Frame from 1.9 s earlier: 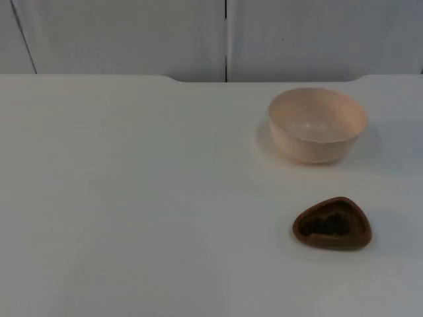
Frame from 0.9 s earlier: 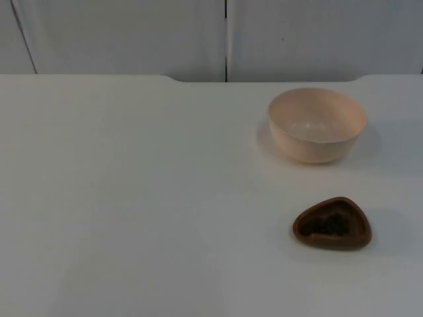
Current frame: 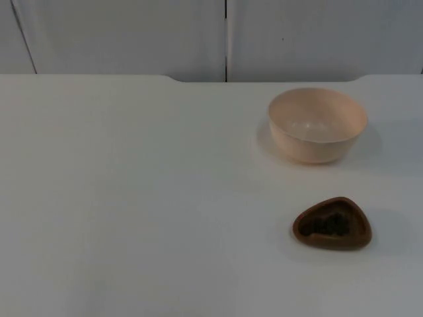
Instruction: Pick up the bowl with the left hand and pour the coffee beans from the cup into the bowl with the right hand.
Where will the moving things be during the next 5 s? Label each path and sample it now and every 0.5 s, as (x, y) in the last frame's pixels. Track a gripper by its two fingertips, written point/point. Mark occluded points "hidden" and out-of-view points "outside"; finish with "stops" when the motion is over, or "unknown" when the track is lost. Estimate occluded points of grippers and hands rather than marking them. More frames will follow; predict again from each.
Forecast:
robot's left gripper: outside outside outside outside outside outside outside (34, 4)/outside (116, 3)/outside (176, 34)/(237, 24) (188, 66)/(246, 54)

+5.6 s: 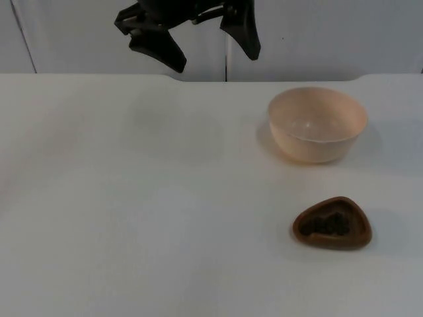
pink plastic bowl: (317, 125) (317, 125) (317, 125) (317, 125) (317, 125) (317, 125) (316, 125) (315, 125) (308, 110) (291, 75) (282, 72)
robot's left gripper: (190, 66)/(248, 55) (202, 94)/(259, 83) (232, 95)/(288, 85) (234, 109)/(287, 101) (243, 108)/(294, 102) (245, 110)/(292, 108) (250, 118)/(294, 115) (264, 115)/(273, 115) (267, 111)/(268, 111) (226, 63)/(227, 63) (243, 38)/(245, 38)

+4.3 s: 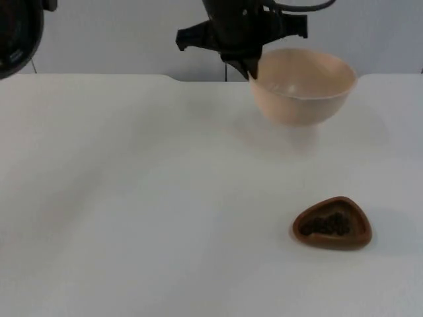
pink plastic bowl: (303, 86) (274, 59) (295, 90) (242, 119) (197, 147) (180, 167) (183, 175) (182, 177) stops
robot's left gripper: (252, 72)/(253, 72) (223, 38)/(225, 38) (240, 67)/(242, 67) (198, 99)/(199, 99) (116, 130)/(117, 130) (119, 154)/(120, 154) stops

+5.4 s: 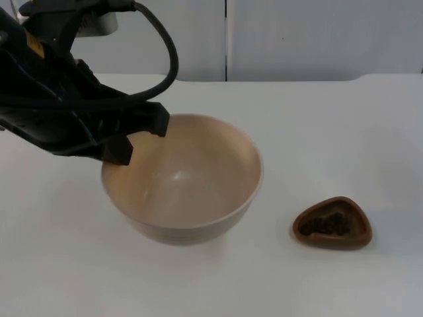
robot's right gripper: outside (402, 163)/outside (377, 152)/outside (358, 185)/(422, 177) (350, 208)/(413, 199) (337, 218)/(396, 211) (339, 213)/(387, 208) (339, 215)/(385, 210) (337, 229)/(382, 223) (349, 226)/(367, 224) (353, 212)/(362, 211)

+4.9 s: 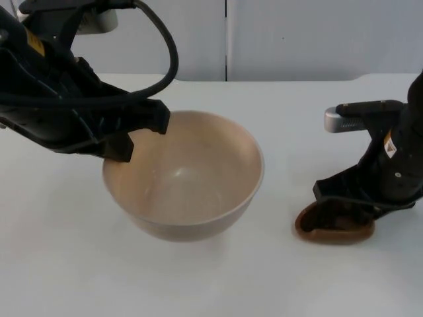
pink plastic bowl: (183, 176) (183, 176) (184, 176) (184, 177) (182, 178) (174, 185) (176, 185) (180, 182) stops
brown wooden cup: (336, 219) (340, 207) (367, 144) (394, 82) (375, 46) (291, 71) (260, 68) (248, 43) (240, 29) (224, 22) (214, 13)
coffee beans: (325, 221) (327, 210) (351, 148) (376, 87) (355, 54) (270, 78) (242, 75) (229, 54) (221, 47) (206, 89) (192, 189)
robot's left gripper: (122, 153)/(123, 153) (122, 153)/(123, 153) (122, 153)/(123, 153) (122, 155)/(123, 155) (121, 156)/(123, 156) (114, 158)/(115, 158) (115, 159)/(116, 159) (118, 157)/(119, 157) stops
robot's right gripper: (353, 216)/(362, 215) (359, 205)/(368, 204) (415, 143)/outside outside (394, 42)/(405, 40) (307, 58)/(318, 54) (275, 42)/(285, 34) outside outside outside outside

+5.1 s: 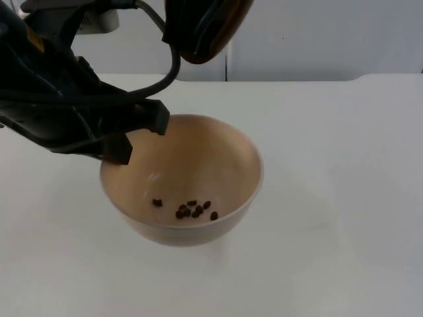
brown wooden cup: (211, 11) (213, 7) (213, 2) (211, 3) (218, 10) (245, 34) (254, 56) (256, 64) (259, 67) (262, 72) (293, 84)
robot's left gripper: (119, 156)/(120, 156) (120, 155)/(121, 156) (120, 155)/(121, 155) (120, 155)/(121, 155) (120, 155)/(121, 155) (120, 155)/(121, 155) (120, 155)/(122, 155) (121, 155)/(122, 155) (121, 155)/(122, 155) (118, 155)/(120, 155) (117, 164)/(118, 164)
robot's right gripper: outside outside outside outside outside outside (265, 31)/(275, 22) (273, 53)/(283, 47) (274, 52)/(283, 48) (270, 54)/(279, 50) (315, 91)/(324, 88)

